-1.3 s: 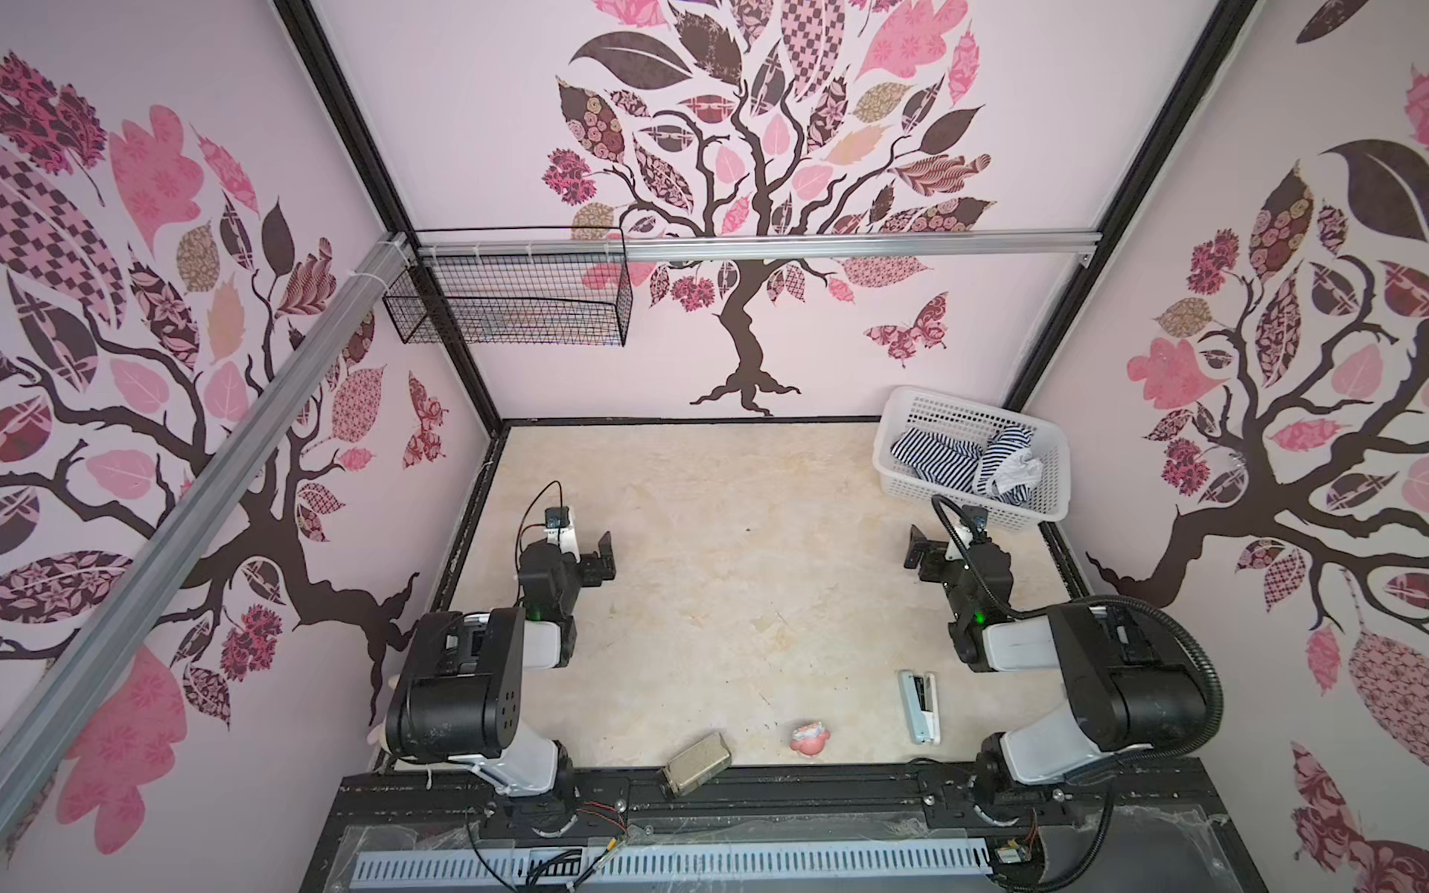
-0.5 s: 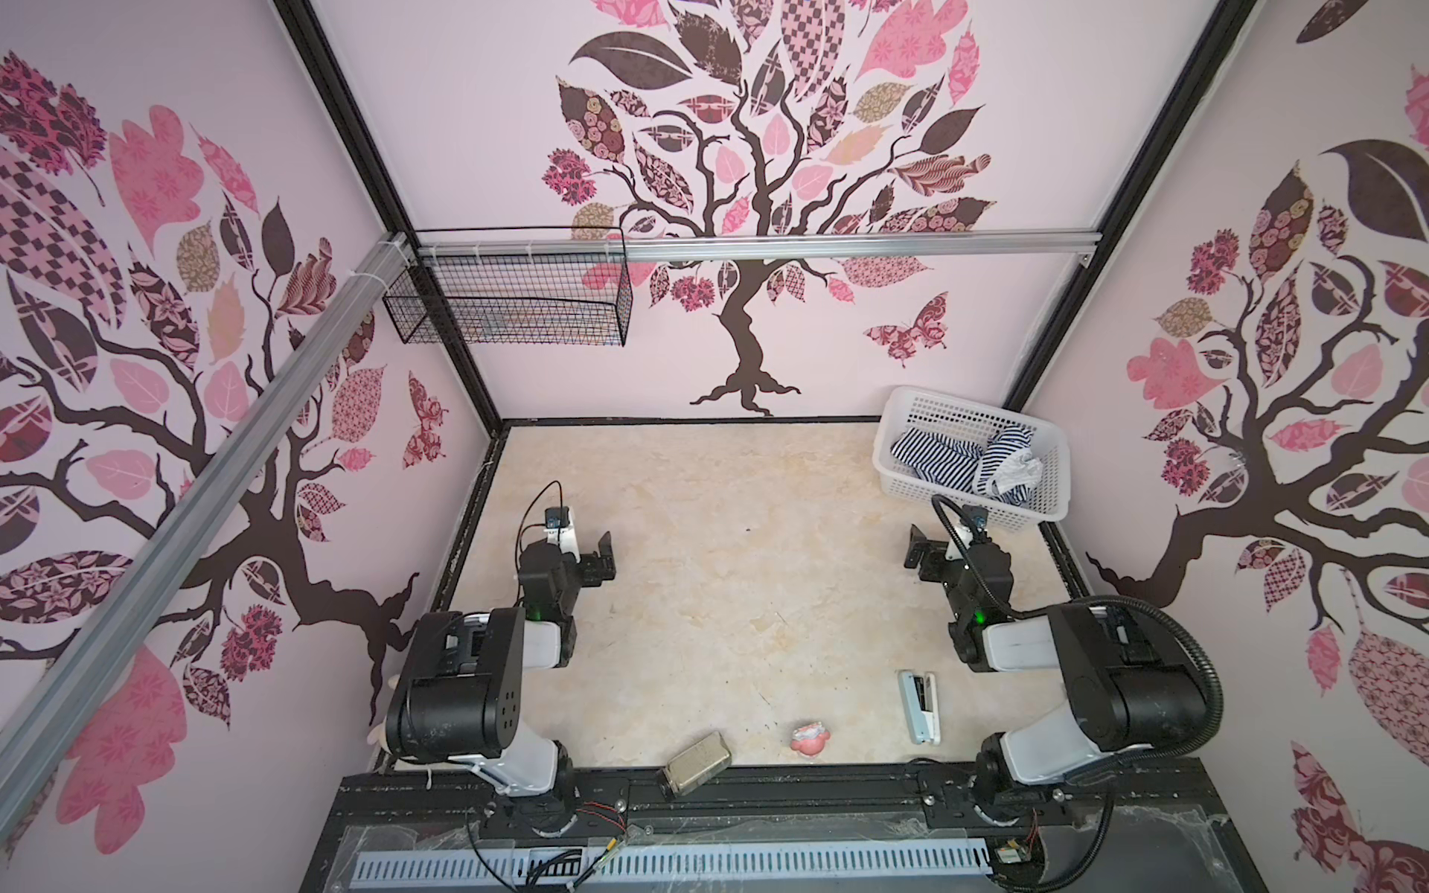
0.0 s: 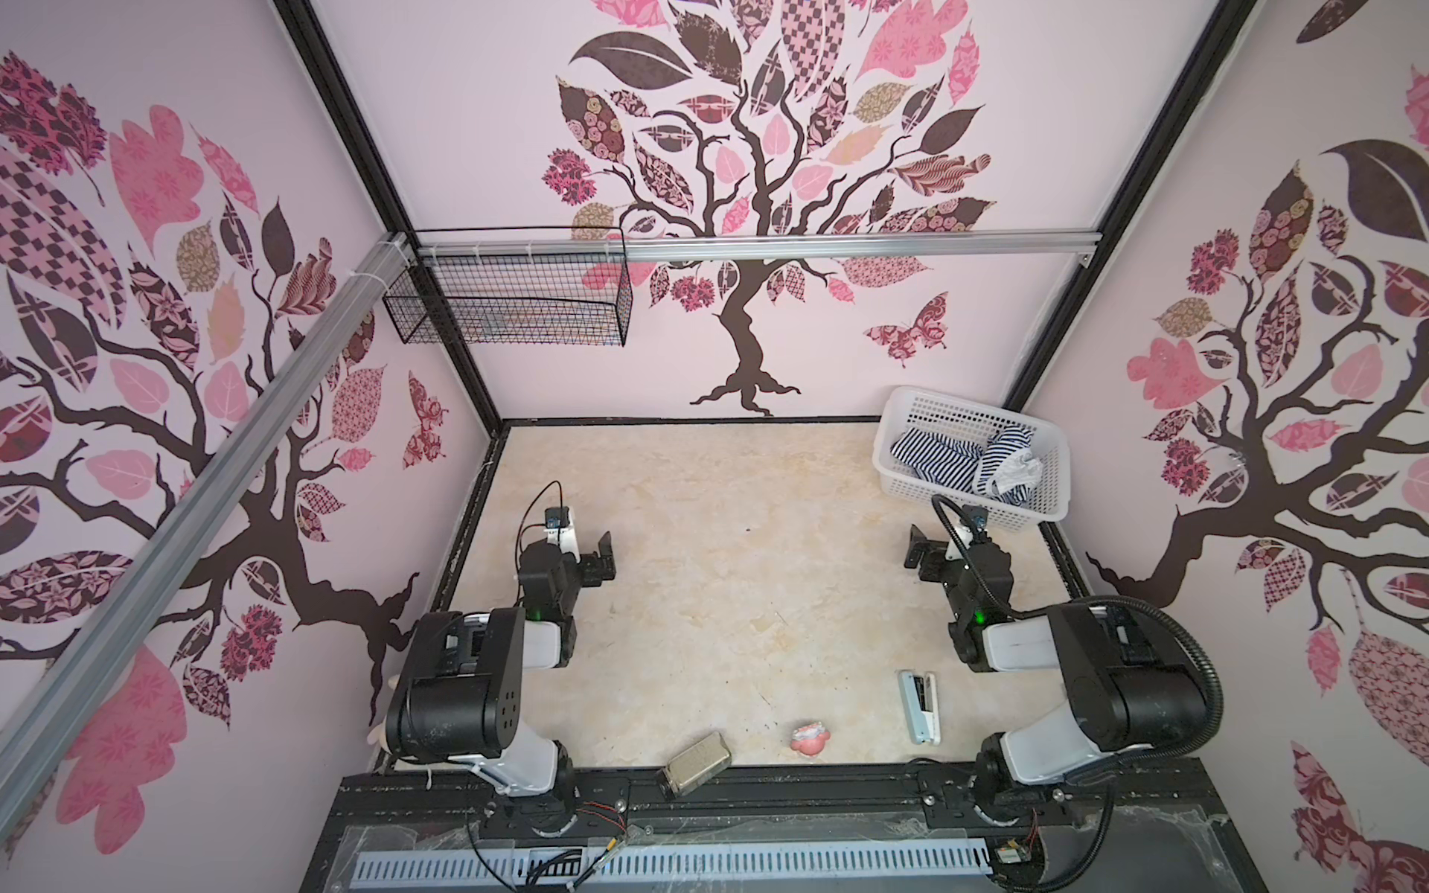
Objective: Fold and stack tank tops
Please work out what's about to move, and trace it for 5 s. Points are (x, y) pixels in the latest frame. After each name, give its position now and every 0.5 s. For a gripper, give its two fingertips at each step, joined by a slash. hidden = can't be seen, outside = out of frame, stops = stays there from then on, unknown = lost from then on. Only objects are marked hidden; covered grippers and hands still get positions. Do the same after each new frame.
robot's left gripper: (557, 537)/(608, 534) (553, 537)/(605, 533) (529, 509)/(587, 504) (548, 518)/(601, 520) (555, 551)/(606, 555) (556, 554)/(608, 556) stops
robot's right gripper: (913, 528)/(965, 533) (914, 528)/(966, 533) (979, 464)/(1027, 501) (986, 415)/(1035, 446) (972, 444)/(1013, 472) (910, 428)/(942, 450) (900, 457)/(934, 476) (917, 458)/(944, 471) (911, 466)/(941, 480) (918, 465)/(938, 475) (925, 471)/(926, 471)

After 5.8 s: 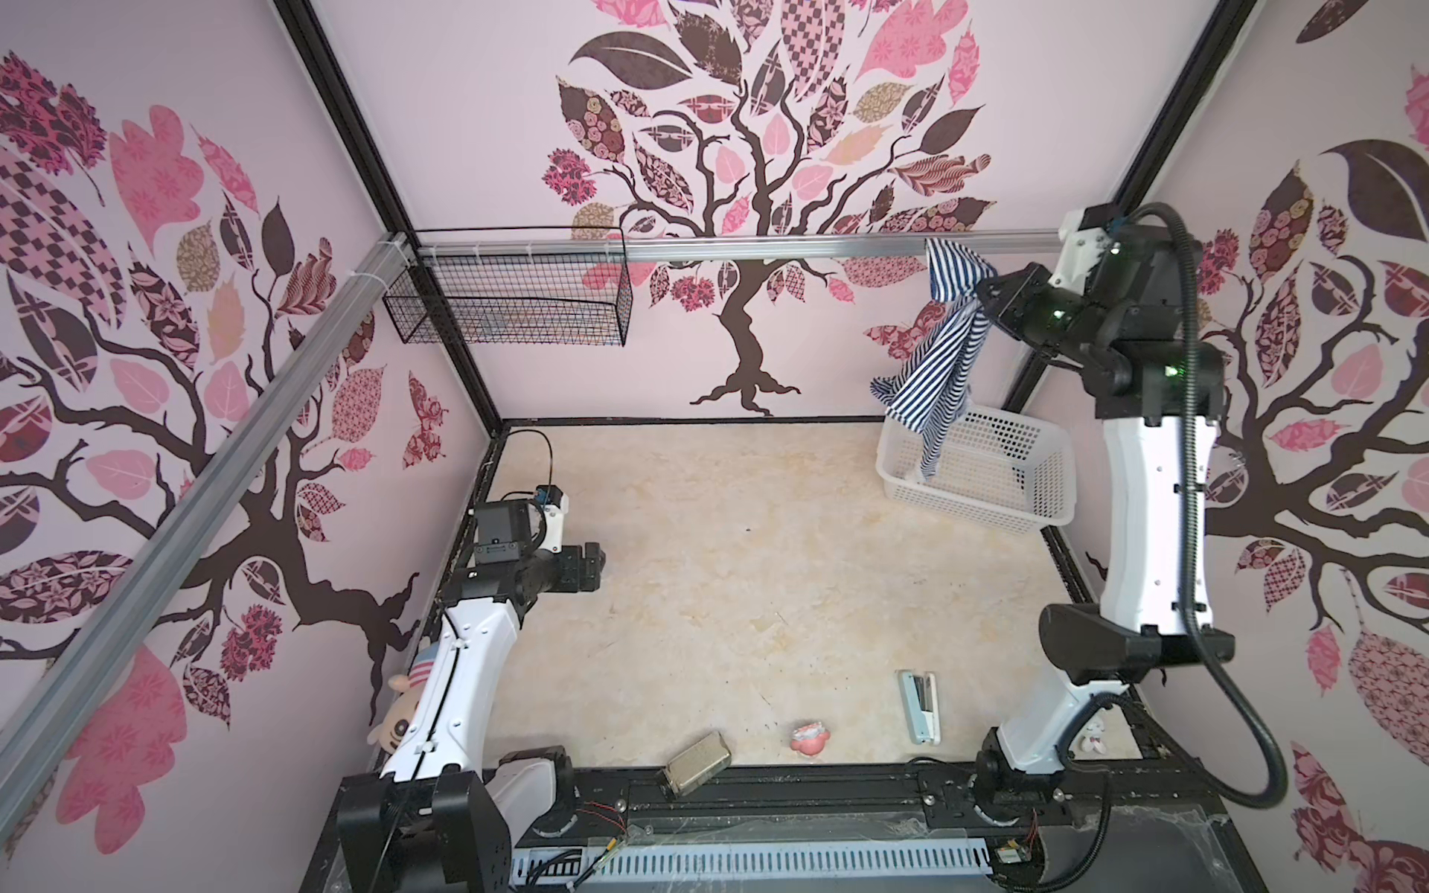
striped tank top: (938, 362) (835, 478) (790, 442) (750, 476) (737, 580) (735, 578) (732, 578) (728, 560) (728, 514) (724, 478) (717, 478)
robot's left gripper: (550, 557)/(604, 558) (547, 554)/(601, 555) (545, 555)/(600, 556) (545, 555)/(600, 556) (544, 554)/(599, 556) (578, 519)/(625, 523) (655, 536)/(693, 550) (667, 542)/(696, 554) (638, 507)/(676, 522) (608, 484)/(650, 494) (598, 464)/(634, 472)
robot's right gripper: (980, 281)/(981, 282) (841, 337)/(842, 338) (785, 390)/(786, 390) (769, 376)/(770, 376) (695, 475)/(712, 478) (716, 518)/(756, 522) (728, 637)/(758, 636) (719, 653)/(740, 652) (757, 591)/(783, 588) (760, 484)/(803, 478) (705, 513)/(737, 515)

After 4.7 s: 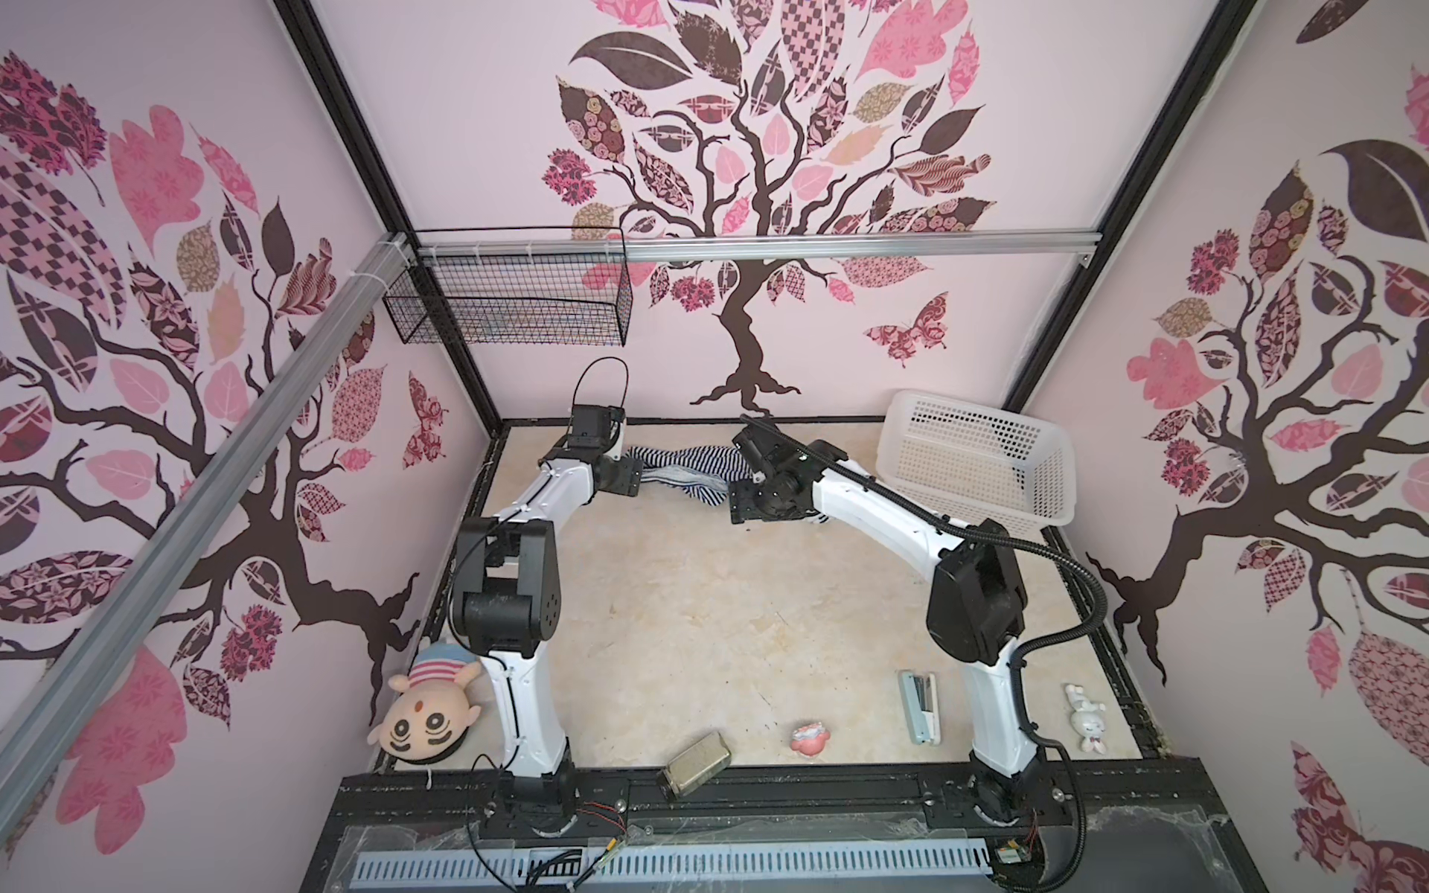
striped tank top: (717, 478) (717, 478) (709, 494) (697, 523) (692, 536) (692, 536) (691, 537) (699, 543) (721, 555) (772, 582) (788, 589)
robot's left gripper: (592, 468)/(633, 475) (599, 459)/(630, 467) (628, 516)/(631, 517) (646, 579)/(648, 580) (623, 601)/(647, 611) (609, 616)/(636, 630) (607, 620)/(633, 634) (604, 617)/(631, 631) (610, 620)/(637, 635) (637, 626)/(659, 643) (716, 644)/(730, 675)
robot's right gripper: (733, 508)/(772, 507) (704, 521)/(734, 524) (732, 547)/(764, 557) (737, 532)/(770, 546) (729, 507)/(753, 521) (730, 506)/(749, 514) (729, 512)/(745, 518) (734, 516)/(738, 518) (764, 529)/(765, 529) (819, 574)/(820, 574) (844, 591)/(845, 592)

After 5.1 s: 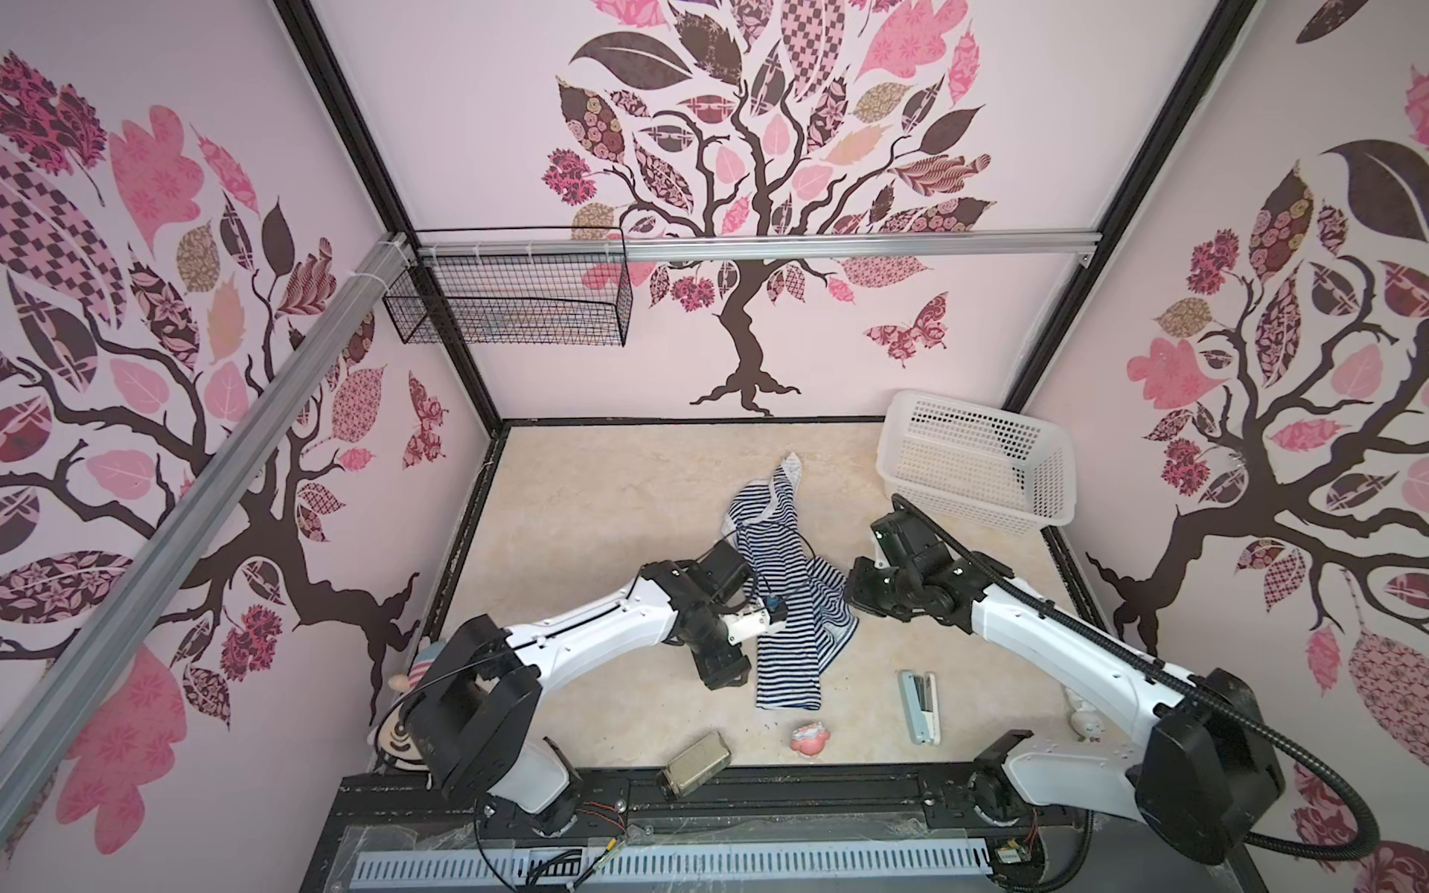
striped tank top: (788, 589) (790, 589) (790, 589) (795, 587) (769, 581) (744, 545) (721, 518) (706, 524) (693, 488) (686, 493) (683, 528)
robot's left gripper: (730, 652)/(743, 685) (754, 665)/(766, 698) (760, 674)/(770, 705) (766, 683)/(767, 686) (703, 609)/(704, 611) (636, 496)/(638, 498) (541, 400)/(545, 402) (554, 381)/(558, 383) (544, 399)/(548, 401) (501, 378)/(505, 380) (556, 373)/(559, 374)
robot's right gripper: (846, 592)/(847, 593) (868, 593)/(869, 594) (867, 589)/(868, 590) (870, 587)/(870, 588) (847, 566)/(848, 566) (845, 454)/(845, 454) (928, 375)/(929, 375) (866, 369)/(867, 369) (853, 377)/(854, 378) (868, 386)/(869, 387) (817, 424)/(818, 425)

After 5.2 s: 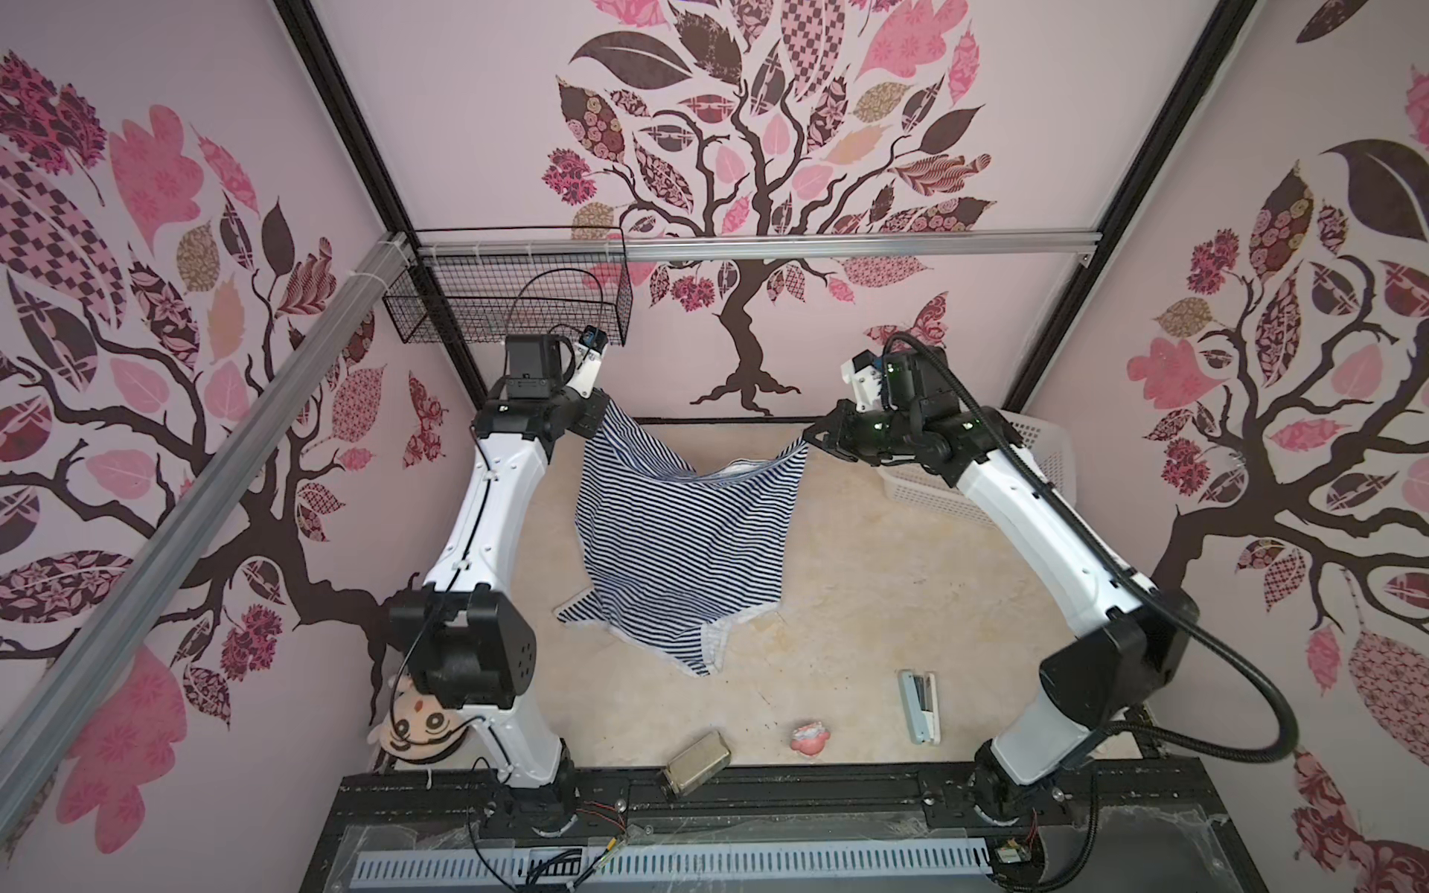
striped tank top: (681, 540) (694, 522) (697, 521) (697, 525) (697, 528) (698, 517) (695, 515) (694, 516) (694, 516) (694, 516) (683, 516)
robot's left gripper: (589, 394)/(592, 395) (645, 377)/(656, 384) (617, 409)/(643, 423) (644, 530)/(665, 548) (645, 549)/(663, 564) (639, 489)/(659, 502) (615, 486)/(638, 500) (604, 536)/(629, 549) (611, 560)/(635, 572) (602, 573)/(621, 582) (574, 566)/(581, 569)
robot's right gripper: (805, 434)/(805, 434) (796, 407)/(810, 415) (794, 439)/(826, 453) (749, 513)/(773, 515) (759, 555)/(779, 557) (737, 587)/(757, 589) (687, 606)/(723, 603) (743, 596)/(775, 583) (763, 588)/(790, 576) (771, 586)/(779, 583) (762, 539)/(767, 539)

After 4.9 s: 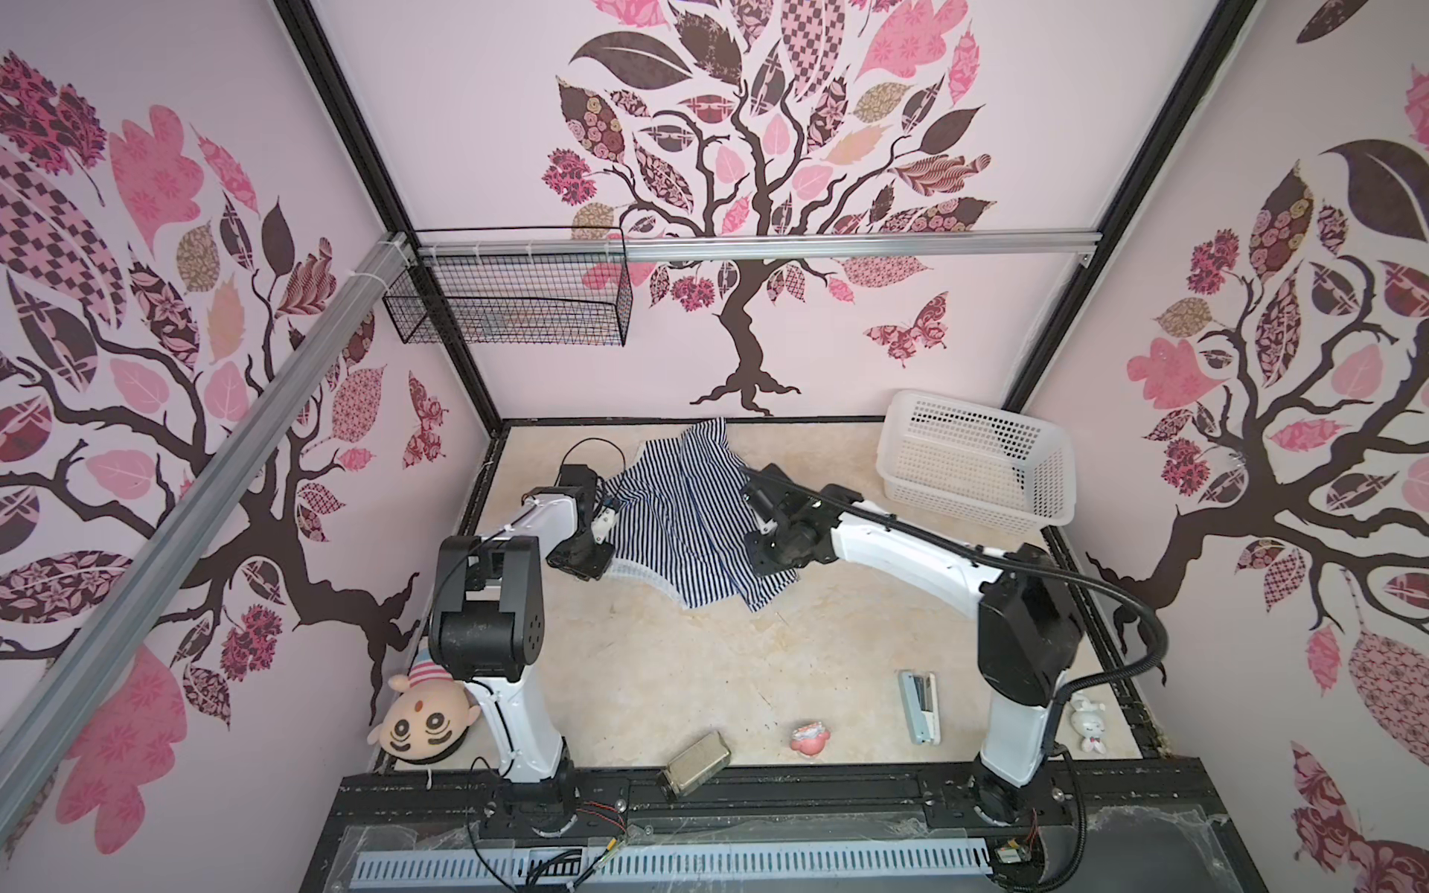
striped tank top: (685, 516) (671, 519) (661, 522) (653, 526) (655, 531) (656, 534) (656, 534) (658, 534) (664, 541) (677, 554) (685, 563)
robot's left gripper: (583, 571)/(590, 574) (560, 570)/(566, 572) (558, 579)/(565, 582) (540, 576)/(547, 578) (534, 574)/(541, 576) (529, 581)/(540, 584) (528, 549)/(549, 553) (588, 570)/(605, 576) (590, 574)/(606, 580) (586, 591)/(602, 598) (591, 603)/(607, 612)
robot's right gripper: (762, 557)/(766, 556) (713, 578)/(744, 569) (703, 603)/(733, 592) (709, 608)/(715, 606) (779, 585)/(785, 587) (801, 609)/(824, 618) (742, 595)/(768, 593) (757, 609)/(771, 608) (783, 613)/(784, 613) (821, 628)/(825, 630) (747, 539)/(773, 541)

